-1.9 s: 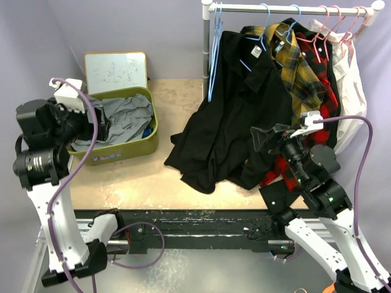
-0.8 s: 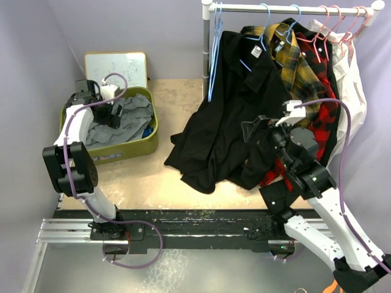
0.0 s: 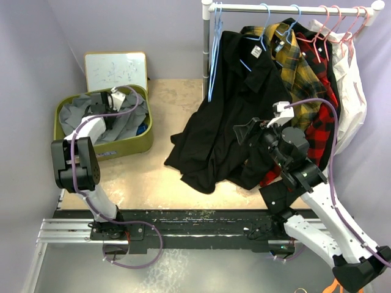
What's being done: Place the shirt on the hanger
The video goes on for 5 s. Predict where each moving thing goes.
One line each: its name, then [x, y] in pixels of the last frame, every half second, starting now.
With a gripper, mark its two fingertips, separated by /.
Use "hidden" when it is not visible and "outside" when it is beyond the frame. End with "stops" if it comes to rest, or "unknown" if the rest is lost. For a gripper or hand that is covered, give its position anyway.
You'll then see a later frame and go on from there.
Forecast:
gray button-up shirt: [106, 118] [114, 112] [120, 114] [120, 123] [123, 129] [134, 127] [139, 127] [140, 120] [127, 75] [145, 136] [163, 176]
robot's left gripper: [104, 123]/[104, 123] [115, 81]/[115, 81] [120, 76]/[120, 76] [126, 87]/[126, 87] [128, 91]/[135, 98] [104, 97]/[121, 121] [115, 139]/[126, 157] [105, 99]/[105, 99] [36, 15]/[36, 15] [124, 88]/[124, 88] [147, 112]/[147, 112]
robot's right gripper: [235, 126]/[252, 124] [216, 137]/[227, 124] [177, 138]/[189, 110] [149, 119]/[160, 100] [156, 102]/[156, 102] [180, 101]/[180, 101] [179, 104]/[179, 104] [181, 86]/[181, 86] outside [197, 109]/[197, 109] [202, 137]/[202, 137]

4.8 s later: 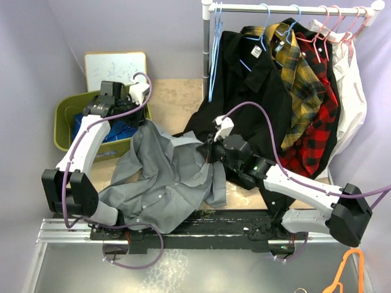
gray button-up shirt: [165, 178] [159, 172] [161, 173] stops
light blue wire hanger: [216, 54] [216, 54] [216, 54] [217, 53] [219, 53] [223, 52] [227, 50] [232, 64] [224, 101] [211, 122] [208, 122]
light blue wire hanger: [214, 53] [214, 53] [214, 53] [216, 53] [217, 52] [221, 51] [225, 49] [230, 64] [222, 100] [208, 120] [206, 121]
robot's left gripper: [145, 123]/[145, 123] [149, 107]/[149, 107] [141, 106]/[152, 111] [118, 90]/[140, 102] [117, 98]/[138, 110] [118, 99]/[139, 111] [120, 101]/[140, 113] [127, 105]/[146, 117] [148, 95]/[160, 112] [170, 74]/[179, 90] [184, 77]/[189, 93]
robot's right gripper: [198, 147]/[198, 147] [202, 134]/[219, 132] [232, 72]/[249, 71] [211, 69]/[220, 68] [221, 63]/[224, 63] [226, 64]/[228, 64] [228, 61]/[228, 61] [240, 61]/[240, 61] [234, 129]/[234, 129] [221, 127]/[221, 127] [219, 130]/[219, 130]

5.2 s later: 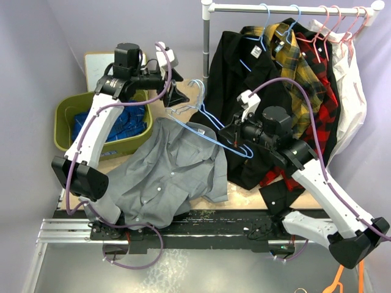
light blue wire hanger: [208, 123] [211, 121] [211, 121] [213, 120] [211, 125] [210, 129] [210, 128] [209, 127] [208, 127] [202, 126] [225, 121]
light blue wire hanger: [206, 121] [208, 120] [208, 120] [210, 118] [209, 123] [207, 127] [208, 127] [207, 126] [205, 125] [196, 121] [169, 108]
robot's left gripper: [184, 80]/[189, 99] [180, 94]/[185, 111] [182, 93]/[185, 105] [186, 102]/[186, 102] [188, 105]/[188, 107] [176, 92]/[178, 109] [182, 103]/[181, 118] [188, 107]/[187, 118] [189, 112]/[189, 114] [182, 109]/[182, 109] [156, 104]/[156, 104]
robot's right gripper: [220, 130]/[220, 130] [221, 128]/[221, 128] [221, 129]/[221, 129] [222, 129]/[222, 129] [220, 132]/[220, 132] [222, 136]/[222, 136] [222, 135]/[222, 135] [222, 135]/[222, 135] [223, 134]/[223, 134] [224, 131]/[224, 131] [235, 130]/[235, 130]

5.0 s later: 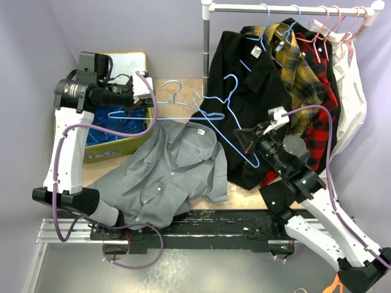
light blue wire hanger: [227, 121] [239, 120] [240, 123] [238, 130] [245, 137] [242, 150] [238, 152] [227, 146] [211, 132] [193, 131] [191, 130]
light blue wire hanger: [167, 107] [131, 97] [107, 99] [110, 108] stops
robot's left gripper: [156, 104]/[156, 104] [133, 95]/[133, 95] [106, 90]/[106, 90] [52, 57]/[86, 68] [177, 107]/[188, 127] [172, 125]/[184, 142] [173, 129]/[180, 137] [179, 135]/[179, 135] [180, 120]/[180, 120] [182, 122]/[182, 122] [186, 128]/[188, 130]
robot's right gripper: [235, 130]/[235, 130] [247, 129]/[247, 129] [249, 132]/[249, 132] [247, 137]/[247, 137] [253, 144]/[253, 144] [254, 158]/[254, 158] [247, 162]/[247, 162] [240, 158]/[240, 158] [224, 142]/[224, 142] [204, 144]/[204, 144] [202, 137]/[202, 137]

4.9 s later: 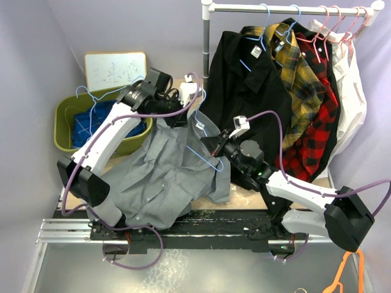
gray button-up shirt: [164, 173] [164, 174] [161, 175] [161, 175] [161, 175] [161, 175] [164, 167] [165, 164] [165, 163] [161, 162] [156, 162]
light blue wire hanger: [191, 129] [196, 135] [191, 138] [191, 138] [190, 138] [186, 133] [189, 116] [188, 109] [184, 110] [167, 112] [156, 112]
green plastic basket: [103, 124] [103, 124] [103, 124] [103, 124] [103, 124] [97, 125] stops
robot's left gripper: [188, 126]/[188, 126] [166, 113]/[170, 130] [183, 101]/[179, 119] [186, 116]/[182, 126] [190, 127]/[186, 136] [189, 131]/[189, 131] [188, 114]/[188, 115] [187, 110]/[187, 111] [184, 111]/[184, 111] [164, 108]/[164, 108] [155, 111]/[155, 111]
robot's right gripper: [203, 137]/[203, 137] [205, 145]/[205, 145] [200, 147]/[200, 147] [199, 148]/[199, 148] [200, 145]/[200, 145] [201, 142]/[205, 139] [238, 139]/[252, 130] [214, 144]/[225, 141] [212, 141]/[212, 141] [231, 132]/[231, 132] [237, 131]/[237, 131]

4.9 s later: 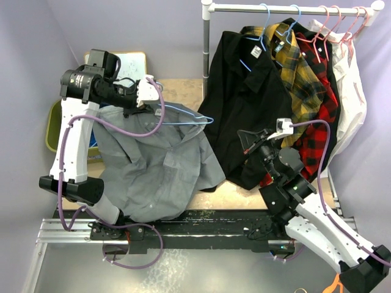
gray button-up shirt: [156, 162] [156, 163] [156, 163] [156, 163] [158, 163] [161, 163] [160, 158] [160, 162] [159, 166] [161, 172] [159, 174]
light blue wire hanger: [156, 112] [158, 113] [158, 113] [158, 114] [157, 114] [161, 119] [166, 109] [166, 118] [165, 127] [163, 137] [165, 140]
robot's left gripper: [154, 110]/[154, 111] [156, 111]/[156, 112] [156, 111]/[156, 112] [157, 113]/[157, 114] [152, 114]/[152, 114] [156, 125]/[155, 125] [164, 106]/[164, 106] [160, 112]/[160, 113] [163, 127]/[163, 127] [161, 134]/[161, 135] [164, 139]/[164, 139]
robot's right gripper: [239, 130]/[239, 130] [211, 142]/[221, 138] [207, 132]/[213, 128] [207, 127]/[207, 127] [214, 122]/[214, 122] [223, 108]/[223, 108] [178, 134]/[178, 134] [215, 128]/[234, 106] [217, 156]/[232, 131] [233, 148]/[234, 147] [221, 167]/[232, 135]

